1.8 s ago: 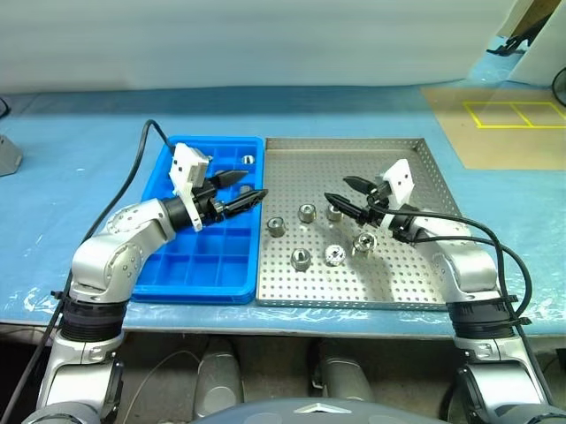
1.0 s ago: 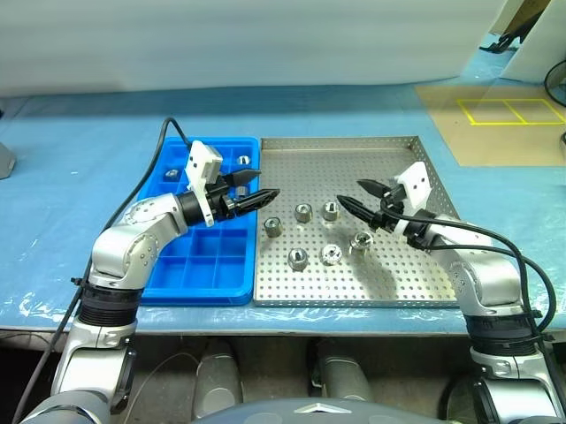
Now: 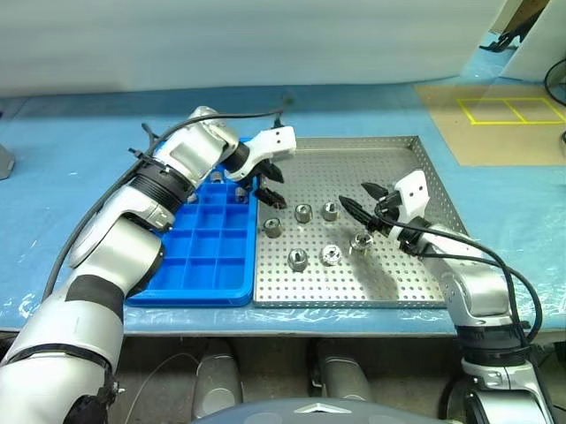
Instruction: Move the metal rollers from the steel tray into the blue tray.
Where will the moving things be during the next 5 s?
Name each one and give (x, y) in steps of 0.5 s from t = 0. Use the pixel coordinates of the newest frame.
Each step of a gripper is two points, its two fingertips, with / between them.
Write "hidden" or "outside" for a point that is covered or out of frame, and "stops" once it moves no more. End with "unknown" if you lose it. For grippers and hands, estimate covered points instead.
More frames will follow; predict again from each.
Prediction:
metal roller: (272, 228) (272, 229) (271, 229) (268, 230) (253, 227) (223, 214) (192, 201) (175, 206) (172, 201) (181, 201) (181, 206)
metal roller: (303, 213) (301, 213) (299, 213) (297, 213) (297, 214) (300, 214) (303, 214) hidden (322, 216) stops
metal roller: (330, 211) (328, 210) (326, 210) (324, 210) (324, 211) (327, 211) (331, 212) hidden (350, 218) hidden (350, 216)
metal roller: (297, 260) (295, 259) (294, 259) (292, 259) (292, 260) (295, 260) (297, 261) (314, 263) stops
metal roller: (331, 255) (328, 254) (327, 254) (325, 254) (325, 254) (328, 255) (331, 256) (349, 262) stops
metal roller: (362, 241) (359, 240) (356, 239) (354, 239) (354, 240) (358, 241) (362, 242) hidden hidden hidden (378, 250)
left gripper: (283, 181)/(286, 207) (273, 208)/(272, 234) (269, 220)/(267, 245) (267, 223)/(266, 243) (252, 220)/(252, 237) (220, 207)/(224, 223) (188, 195)/(196, 209) (168, 204)/(180, 214) (164, 203)/(179, 209) (173, 201)/(187, 208) (186, 167)/(207, 177)
right gripper: (362, 184)/(339, 197) (365, 189)/(341, 201) (367, 193)/(342, 204) (367, 191)/(342, 202) (349, 185)/(326, 199) (306, 177)/(291, 198) (264, 169)/(256, 197) (235, 181)/(230, 209) (244, 184)/(238, 212) (254, 187)/(249, 213) (273, 175)/(264, 200)

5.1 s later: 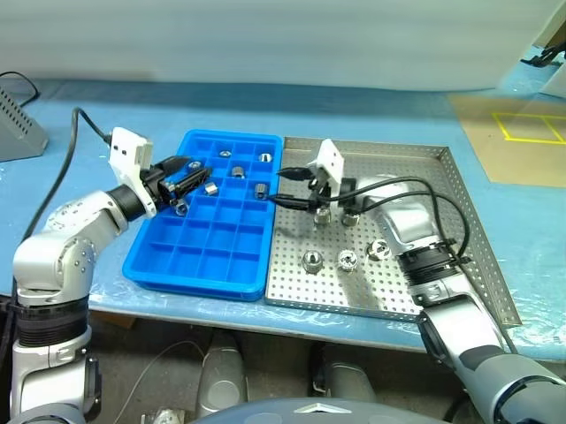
metal roller: (180, 208) hidden hidden (150, 223) (150, 223) (149, 223) hidden hidden (194, 201) stops
metal roller: (322, 216) (309, 213) (297, 211) (294, 211) (297, 214) (298, 218) (272, 184) (206, 205) (168, 238) (159, 244) (168, 248)
metal roller: (350, 216) (337, 213) (324, 209) (322, 208) (322, 208) (321, 208) (318, 208) (332, 213) hidden hidden hidden
metal roller: (312, 261) (302, 260) (292, 258) (291, 258) (291, 258) (290, 258) (287, 258) (299, 260) (318, 263) stops
metal roller: (348, 261) (336, 257) (325, 252) (324, 252) (324, 252) (322, 252) (319, 251) (333, 257) (351, 263) (357, 264) (357, 264)
metal roller: (378, 250) (367, 245) (354, 237) (353, 237) (353, 237) (352, 237) (348, 236) (363, 243) hidden hidden hidden
left gripper: (189, 158)/(211, 170) (269, 172)/(278, 194) (290, 183)/(296, 206) (296, 196)/(302, 217) (299, 204)/(305, 223) (299, 209)/(305, 227) (274, 175)/(281, 194) (204, 197)/(218, 214) (165, 230)/(182, 243) (153, 238)/(174, 247) (156, 231)/(182, 245)
right gripper: (277, 172)/(268, 197) (351, 166)/(333, 187) (382, 183)/(358, 199) (384, 185)/(358, 201) (383, 187)/(357, 202) (383, 185)/(357, 199) (357, 175)/(335, 193) (275, 177)/(265, 203) (227, 192)/(226, 222) (230, 197)/(229, 228) (235, 196)/(233, 225)

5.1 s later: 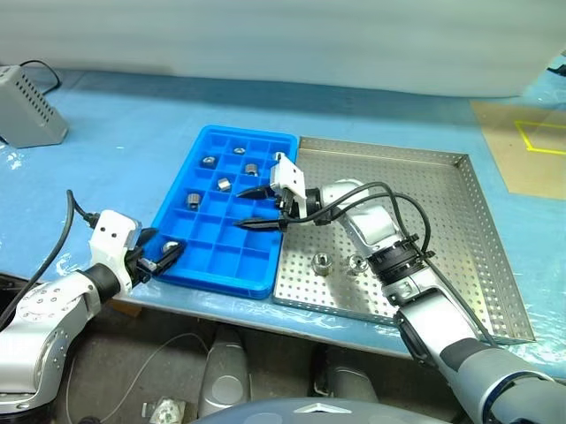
metal roller: hidden (351, 216) (326, 209) (321, 208) (323, 209) (324, 207) (325, 193) (328, 193) (331, 204) (332, 209) (334, 209)
metal roller: (322, 264) (315, 260) (293, 257) (289, 256) (291, 256) (293, 257) stops
metal roller: (357, 264) (351, 260) (327, 252) (322, 250) (323, 251) (325, 252) stops
metal roller: hidden (381, 249) (356, 239) (351, 236) (352, 237) (354, 237) stops
left gripper: (157, 230)/(184, 245) (224, 196)/(242, 217) (275, 189)/(286, 214) (278, 196)/(288, 221) (272, 202)/(283, 227) (272, 201)/(284, 227) (272, 201)/(284, 227) (275, 201)/(287, 227) (275, 201)/(287, 227) (283, 204)/(293, 229) (294, 230)/(291, 259)
right gripper: (236, 195)/(233, 224) (288, 183)/(278, 209) (326, 186)/(309, 206) (330, 185)/(311, 202) (322, 191)/(307, 207) (317, 193)/(306, 205) (317, 180)/(306, 192) (321, 181)/(310, 193) (325, 189)/(312, 201) (337, 172)/(313, 194) (369, 186)/(347, 217)

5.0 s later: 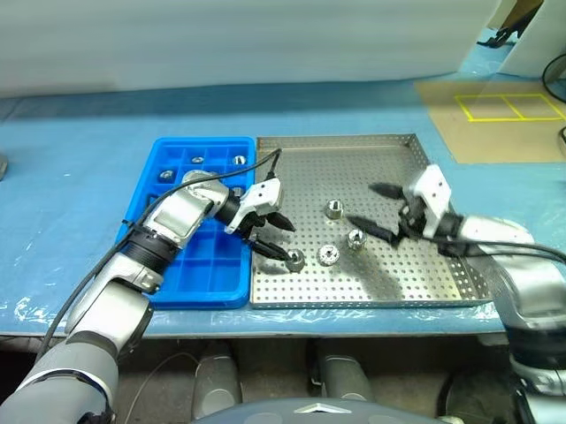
metal roller: hidden hidden hidden (147, 224) (155, 220) (167, 214) (176, 208) (173, 209) (173, 209) (175, 208) hidden
metal roller: (294, 260) (294, 257) (294, 255) (294, 252) (262, 241) (224, 228) (192, 219) (185, 221) (180, 226) (186, 236) (185, 236)
metal roller: (328, 255) (325, 254) (323, 253) (321, 253) (327, 254) (337, 256) (344, 258) (341, 258) (341, 258) (342, 258) (336, 255)
metal roller: (356, 239) (353, 237) (351, 236) (348, 235) (355, 238) (365, 242) (373, 245) (371, 244) (371, 244) (372, 244) (365, 240)
left gripper: (294, 230)/(291, 259) (294, 236)/(290, 262) (297, 240)/(295, 263) (301, 244)/(300, 265) (267, 233)/(272, 251) (225, 219)/(238, 234) (188, 210)/(209, 222) (180, 213)/(202, 223) (176, 217)/(195, 229) (200, 205)/(220, 223) (267, 185)/(280, 208)
right gripper: (369, 186)/(347, 217) (365, 208)/(345, 240) (366, 212)/(344, 242) (368, 216)/(343, 244) (337, 207)/(319, 238) (300, 195)/(289, 231) (270, 186)/(265, 224) (277, 192)/(272, 229) (278, 192)/(272, 229) (288, 191)/(281, 227) (336, 197)/(323, 229)

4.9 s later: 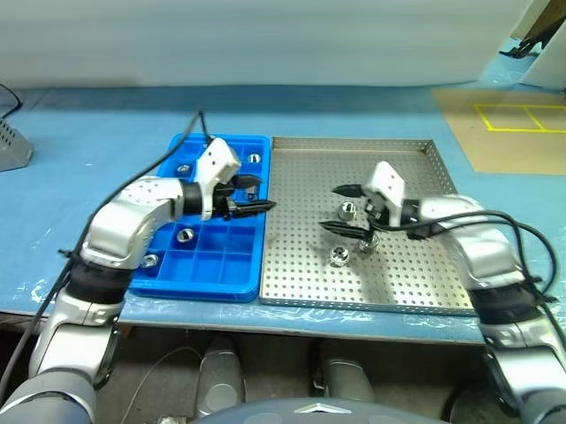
metal roller: (348, 211) (329, 206) (328, 206) (333, 208) (333, 208) (333, 208) hidden hidden hidden hidden hidden
metal roller: (185, 236) hidden (172, 242) (174, 242) (175, 241) (174, 243) (178, 240) (183, 238) stops
metal roller: (340, 256) (324, 251) (324, 251) (327, 252) (331, 244) (334, 233) (296, 210) (256, 207) (231, 208) (210, 193) (212, 185)
metal roller: (369, 242) (351, 234) (350, 234) (354, 242) (351, 244) (352, 236) (315, 214) (274, 211) (247, 210) (226, 194) (227, 186)
left gripper: (262, 181)/(276, 204) (287, 201)/(294, 224) (278, 207)/(287, 230) (271, 208)/(280, 231) (269, 208)/(280, 231) (267, 207)/(278, 229) (239, 205)/(254, 227) (191, 203)/(209, 222) (167, 199)/(187, 217) (167, 195)/(186, 214) (154, 189)/(177, 207)
right gripper: (332, 191)/(319, 223) (354, 220)/(336, 252) (334, 221)/(318, 253) (324, 231)/(312, 263) (322, 233)/(316, 254) (324, 224)/(319, 241) (286, 201)/(280, 221) (248, 198)/(242, 220) (222, 200)/(219, 222) (205, 184)/(201, 208) (208, 177)/(204, 198)

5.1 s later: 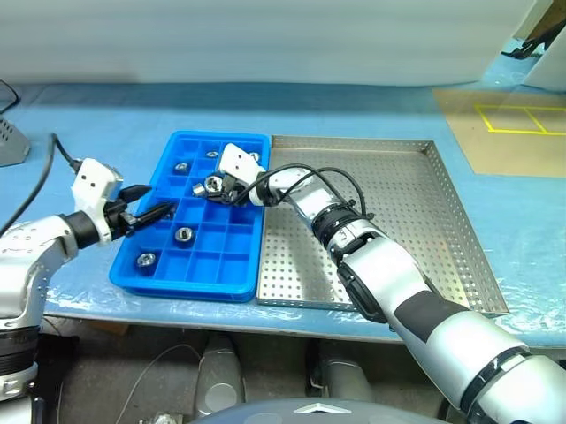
metal roller: (214, 185) (213, 199) (217, 214) (216, 215) hidden hidden hidden hidden hidden hidden (212, 213)
metal roller: (228, 185) (228, 190) (246, 179) (285, 144) (281, 151) (277, 154) (276, 156) (276, 163) (262, 181) (230, 216) (198, 251)
left gripper: (151, 187)/(174, 205) (145, 198)/(165, 216) (191, 193)/(209, 210) (272, 173)/(287, 191) (310, 170)/(327, 187) (295, 162)/(310, 178) (284, 160)/(299, 173) (276, 162)/(292, 176) (261, 180)/(278, 195) (228, 215)/(247, 229) (196, 249)/(217, 263)
right gripper: (210, 176)/(206, 197) (204, 181)/(200, 209) (218, 163)/(211, 196) (253, 114)/(239, 140) (253, 126)/(235, 150) (249, 130)/(232, 155) (249, 132)/(232, 159) (252, 138)/(235, 164) (263, 147)/(248, 173) (275, 164)/(261, 193) (288, 181)/(275, 212)

